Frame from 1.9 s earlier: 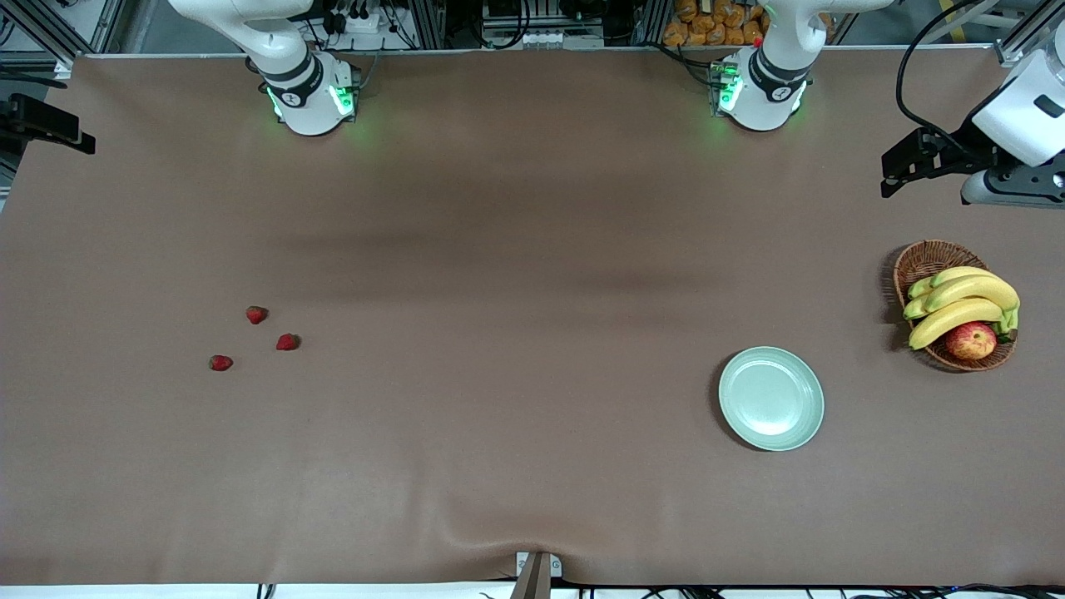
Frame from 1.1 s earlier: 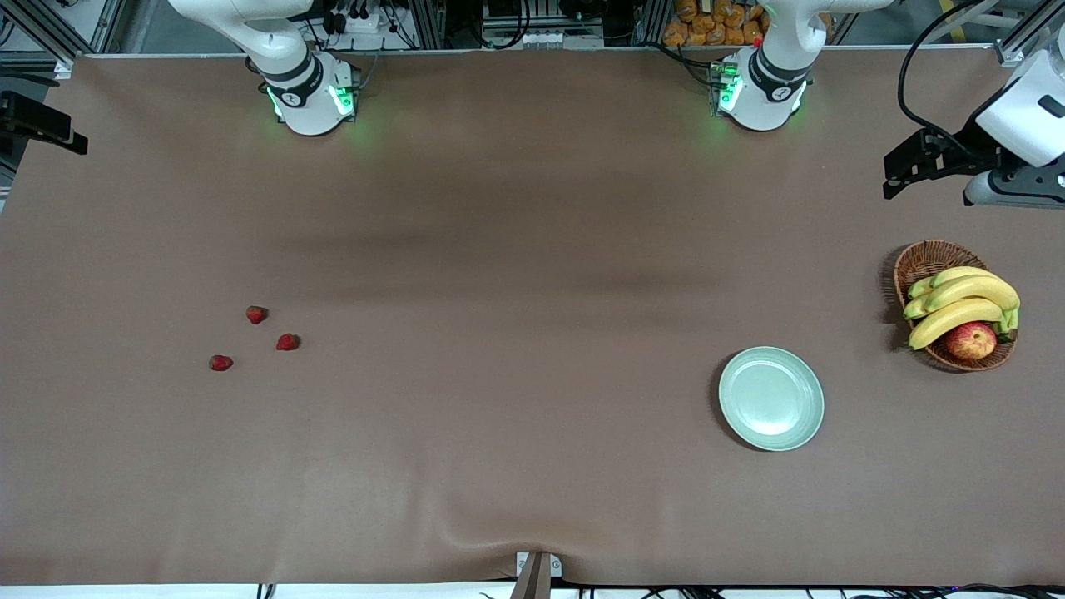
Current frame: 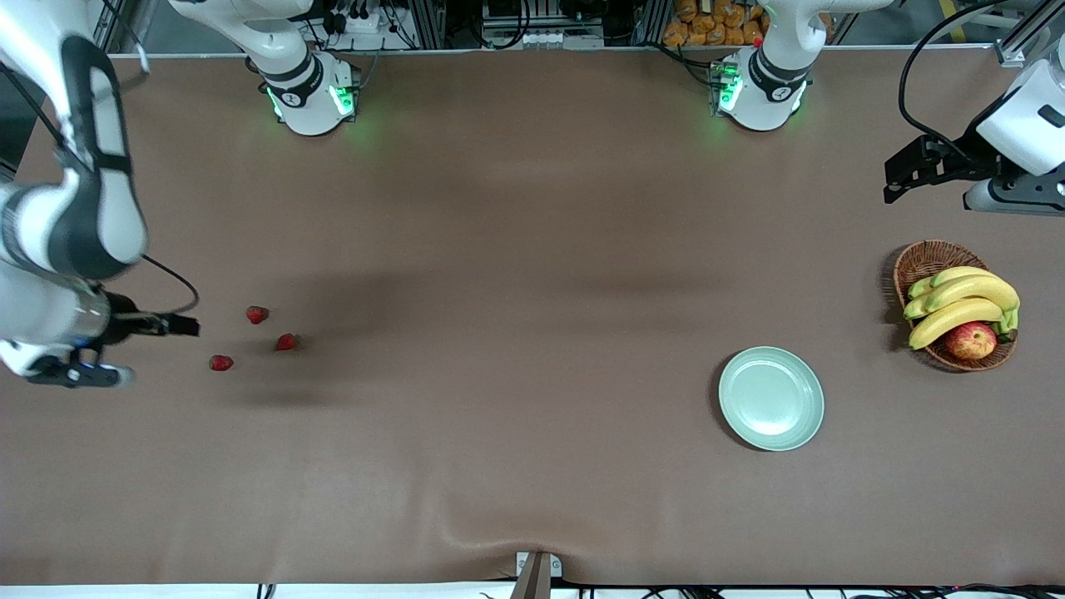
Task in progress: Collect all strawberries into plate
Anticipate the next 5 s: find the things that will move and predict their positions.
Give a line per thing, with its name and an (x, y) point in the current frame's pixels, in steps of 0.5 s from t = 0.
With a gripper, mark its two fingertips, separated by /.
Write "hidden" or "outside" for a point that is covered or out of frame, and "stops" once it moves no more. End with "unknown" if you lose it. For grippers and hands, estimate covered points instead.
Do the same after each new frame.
red strawberry: (220, 363) (220, 363) (220, 363) (220, 363) (219, 369) (218, 374) (249, 373) (359, 358) (458, 342) (499, 324) (517, 318)
robot's left gripper: (888, 198)/(961, 203) (888, 199)/(961, 203) (888, 199)/(961, 203) (888, 199)/(961, 203) (888, 199)/(961, 203) (888, 199)/(961, 203) (888, 199)/(961, 203) (889, 199)/(962, 203) (889, 199)/(962, 203) (888, 201)/(960, 206) (877, 224)/(947, 228)
robot's right gripper: (144, 326)/(195, 329) (179, 350)/(225, 353) (183, 357)/(227, 361) (193, 354)/(233, 358) (203, 353)/(235, 356) (214, 356)/(230, 358) (232, 386)/(250, 386) (356, 379)/(374, 377) (457, 335)/(474, 331) (495, 318)/(511, 314) (494, 315)/(520, 307)

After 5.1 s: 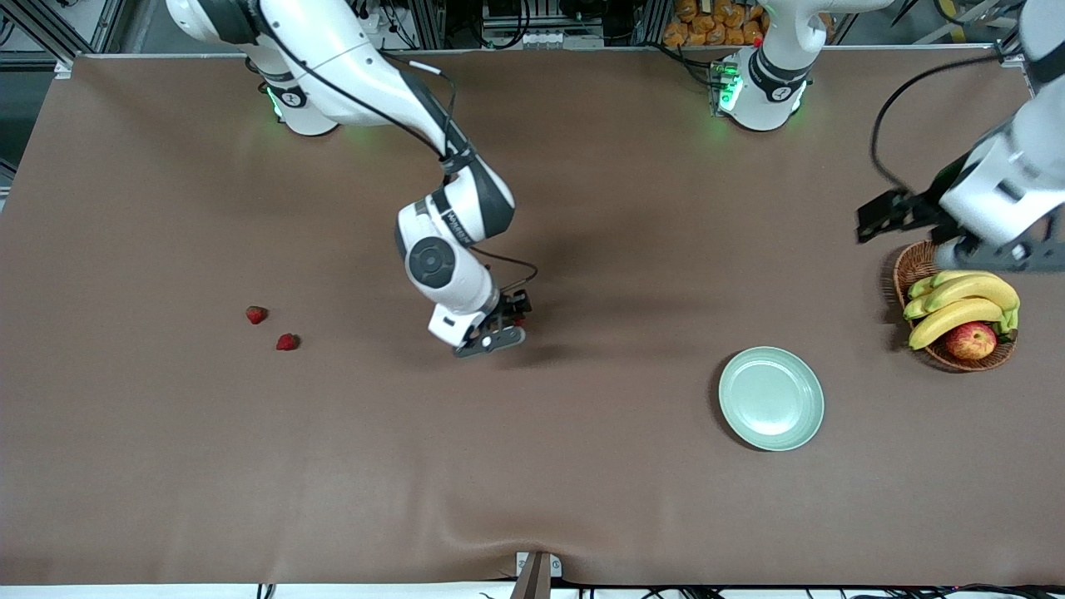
robot's left gripper: (861, 238)/(928, 239) (709, 307)/(765, 298) (589, 328)/(639, 316) (532, 341)/(575, 325) (502, 331)/(537, 307) (503, 330)/(526, 297) (505, 338)/(522, 303) (506, 340)/(520, 308) (509, 335)/(514, 323) (563, 380)/(568, 366) (686, 413)/(688, 398)
robot's right gripper: (488, 321)/(518, 313) (374, 339)/(416, 328) (272, 335)/(316, 332) (248, 340)/(289, 341) (257, 339)/(295, 340) (267, 337)/(297, 337) (281, 334)/(295, 334) (285, 348)/(300, 347) (334, 344)/(349, 343) (389, 333)/(402, 334) (463, 318)/(477, 319)

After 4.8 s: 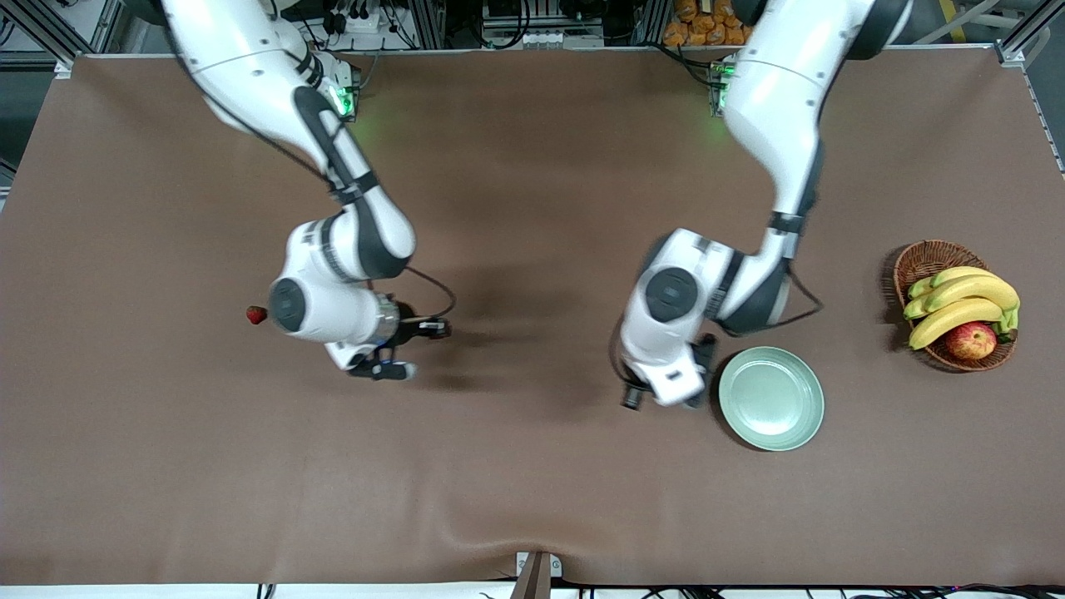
robot's left gripper: (629, 396)/(634, 381) (758, 424)/(759, 407) (780, 399)/(782, 384) (784, 393)/(787, 369) (720, 397)/(730, 353) (585, 357)/(608, 317) (512, 338)/(541, 307) (481, 326)/(514, 303) (475, 328)/(511, 311) (472, 327)/(511, 313) (481, 328)/(503, 321)
robot's right gripper: (432, 327)/(445, 328) (486, 310)/(499, 311) (473, 317)/(500, 323) (400, 340)/(437, 349) (274, 338)/(317, 341) (248, 321)/(293, 322) (222, 308)/(266, 309) (227, 299)/(267, 301) (229, 307)/(264, 308) (235, 308)/(262, 309) (237, 309)/(261, 309)

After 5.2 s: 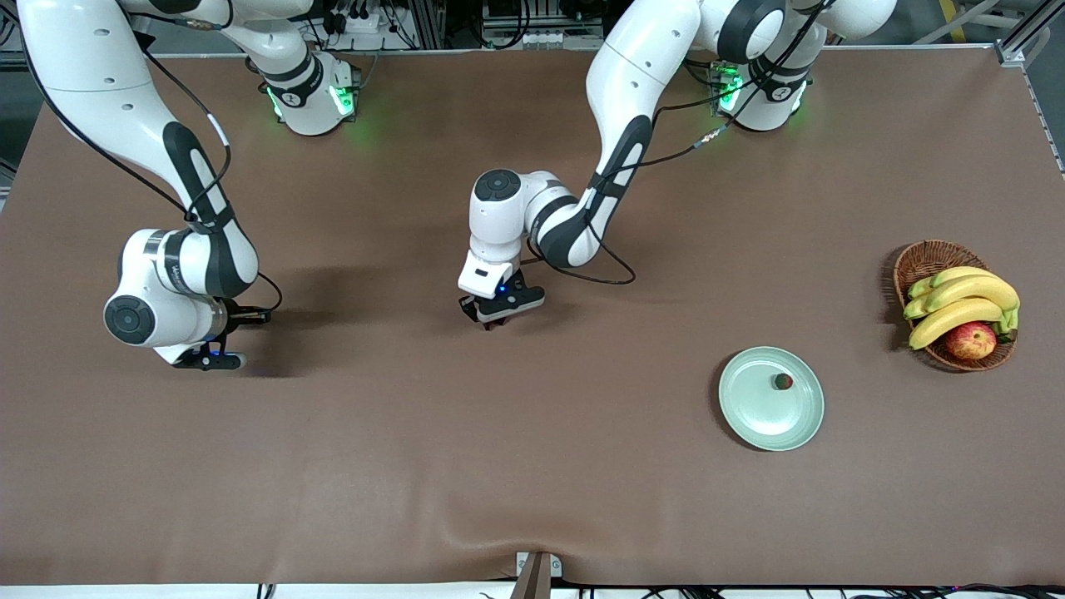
red strawberry: (489, 323) (491, 328) hidden (722, 431) (767, 404) (751, 381) (738, 393) stops
robot's left gripper: (485, 327)/(497, 323) (484, 332)/(496, 328) (565, 391)/(576, 383) (729, 444)/(733, 430) (775, 418)/(777, 405) (766, 398)/(771, 377) (751, 410)/(763, 366) (659, 389)/(681, 350) (538, 362)/(567, 329) (480, 343)/(516, 323) (466, 336)/(507, 326)
robot's right gripper: (239, 308)/(261, 309) (244, 309)/(259, 310) (251, 329)/(266, 328) (343, 335)/(357, 333) (430, 322)/(444, 320) (468, 320)/(482, 318) (460, 325)/(487, 322) (388, 346)/(431, 346) (135, 275)/(187, 284) (24, 228)/(85, 236) outside/(57, 188)

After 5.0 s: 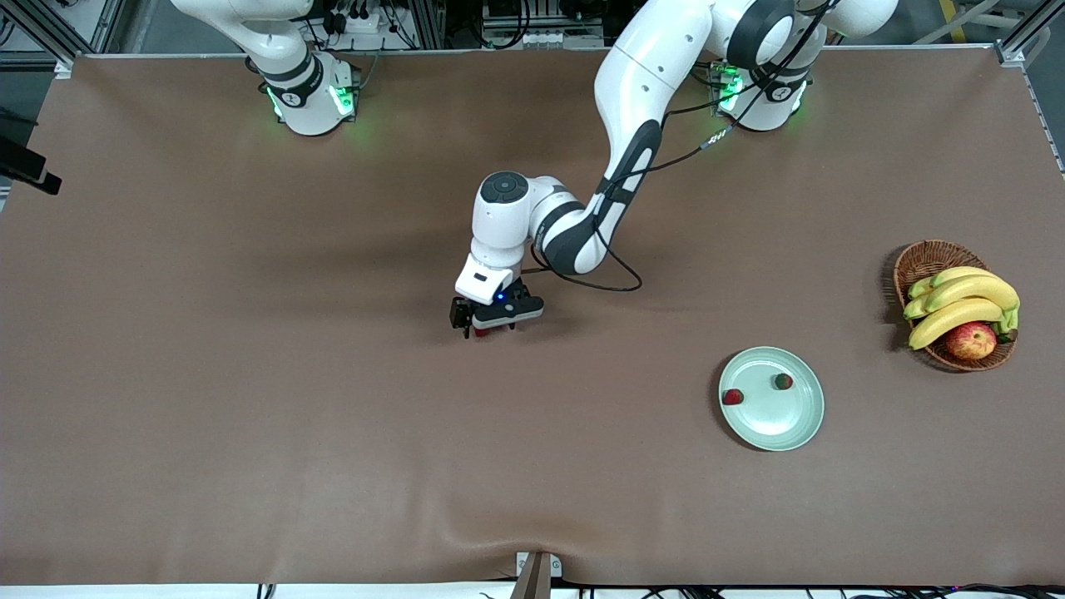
red strawberry: (483, 328) (483, 328) (483, 328) (483, 328) (486, 329) (544, 381) hidden hidden hidden hidden (779, 363)
robot's left gripper: (466, 336)/(507, 326) (458, 330)/(501, 328) (462, 326)/(504, 327) (473, 330)/(498, 330) (478, 331)/(493, 331) (541, 387)/(556, 381) (715, 434)/(725, 419) (778, 385)/(787, 370) (760, 357)/(774, 337) (778, 388)/(805, 349) (827, 390)/(865, 355)
robot's right gripper: outside/(57, 188) (11, 190)/(84, 193) (13, 205)/(85, 209) (6, 201)/(78, 207) (8, 201)/(80, 206) (12, 202)/(84, 207) (16, 204)/(87, 208) (17, 205)/(88, 209) stops

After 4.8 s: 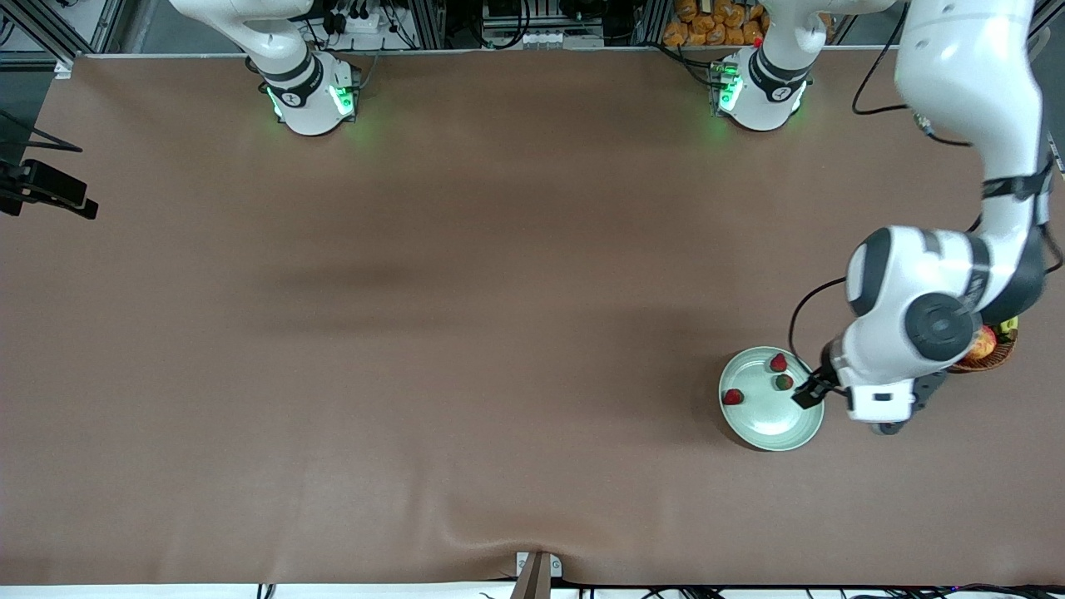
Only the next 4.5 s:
robot's left gripper: (803, 394)/(837, 356) (836, 363)/(884, 335) (825, 307)/(885, 292) (844, 238)/(912, 234) (848, 217)/(917, 220) (860, 209)/(932, 215) (863, 207)/(934, 214) (859, 197)/(931, 205) stops
robot's right gripper: (23, 208)/(94, 212) (25, 210)/(95, 213) (26, 211)/(97, 215) (32, 216)/(101, 219) (32, 223)/(102, 227) (30, 225)/(99, 229) (32, 226)/(102, 229) (34, 222)/(104, 225) (49, 178)/(116, 182) (45, 170)/(109, 173)

